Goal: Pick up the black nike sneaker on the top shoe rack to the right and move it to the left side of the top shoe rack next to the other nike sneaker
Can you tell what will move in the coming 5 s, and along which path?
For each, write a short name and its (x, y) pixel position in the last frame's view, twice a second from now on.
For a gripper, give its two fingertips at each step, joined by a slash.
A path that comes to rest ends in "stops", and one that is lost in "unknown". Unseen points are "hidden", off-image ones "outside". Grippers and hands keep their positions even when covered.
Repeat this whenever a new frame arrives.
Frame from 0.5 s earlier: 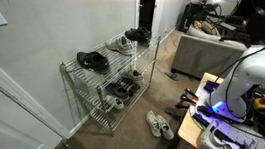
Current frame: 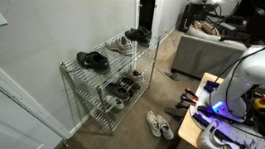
black Nike sneaker: (138, 37) (138, 37) (138, 37) (138, 37) (138, 37) (138, 37) (138, 37) (138, 37) (138, 35) (138, 28) (130, 23)
black robot gripper: outside outside (154, 31)/(158, 25) (150, 33)/(155, 28) (145, 35)/(150, 30) (141, 38)/(147, 33) (141, 40)/(146, 35) (142, 39)/(145, 37) (143, 36)/(145, 34) (143, 26)/(145, 25) (138, 21)/(139, 20)

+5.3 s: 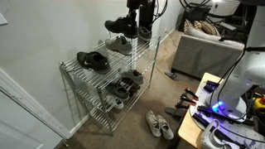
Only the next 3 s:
black Nike sneaker: (121, 28) (114, 34) (111, 40) (107, 46) (104, 51) (107, 57) (107, 57)
black robot gripper: (130, 25)/(131, 24) (123, 32)/(125, 31) (118, 39)/(120, 37) (114, 45)/(115, 43) (109, 51)/(111, 50) (105, 53)/(112, 48) (103, 48)/(111, 42)

